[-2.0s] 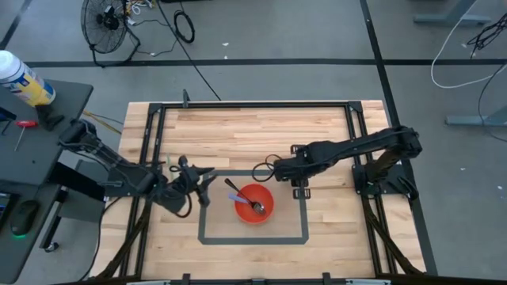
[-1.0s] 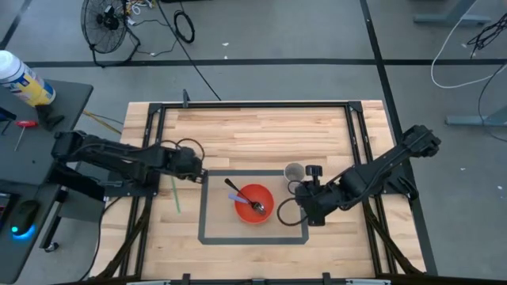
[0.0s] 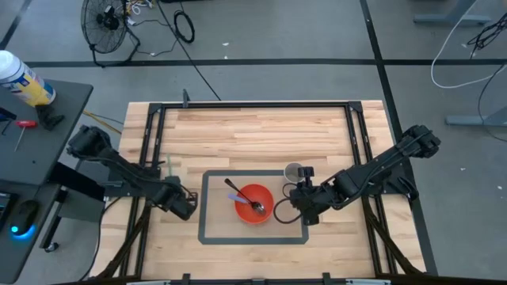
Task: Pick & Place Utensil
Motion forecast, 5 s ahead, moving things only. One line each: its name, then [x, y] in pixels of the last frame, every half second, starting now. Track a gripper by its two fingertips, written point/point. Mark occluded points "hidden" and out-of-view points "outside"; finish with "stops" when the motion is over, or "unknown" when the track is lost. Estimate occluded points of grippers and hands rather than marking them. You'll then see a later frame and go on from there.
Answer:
green straw: [173, 184] [173, 184] [176, 183] [178, 182] [185, 171] [223, 152] [240, 154] [240, 152] [240, 152] [245, 155] [244, 154]
robot's left gripper: [175, 202]/[179, 202] [173, 202]/[176, 202] [173, 204]/[176, 204] [173, 205]/[174, 205] [176, 196]/[177, 196] [212, 175]/[213, 176] [224, 171]/[224, 172] stops
robot's right gripper: [292, 198]/[292, 193] [290, 199]/[289, 194] [290, 200]/[289, 194] [291, 201]/[290, 196] [293, 198]/[292, 193] [270, 181]/[271, 175] [248, 162]/[250, 149] [245, 151]/[246, 140] [246, 148]/[246, 139] [246, 150]/[246, 144] [246, 146]/[246, 145]

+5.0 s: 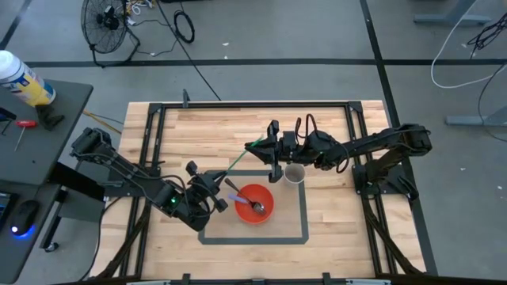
green straw: [244, 154] [257, 158] [305, 159] [297, 169] [290, 172] [283, 175] stops
robot's left gripper: [226, 172]/[227, 172] [222, 179]/[227, 187] [220, 176]/[227, 187] [223, 177]/[229, 187] [222, 173]/[229, 183] [203, 127]/[212, 134] [207, 142]/[212, 148] [208, 168]/[207, 172] [204, 171]/[204, 171] [203, 169]/[203, 170] [204, 165]/[204, 166]
robot's right gripper: [246, 146]/[246, 145] [256, 149]/[256, 147] [303, 152]/[303, 151] [294, 165]/[294, 163] [295, 165]/[294, 153] [301, 145]/[302, 132] [310, 156]/[309, 150] [315, 165]/[314, 165] [315, 164]/[315, 164] [320, 167]/[320, 167] [317, 170]/[317, 168]

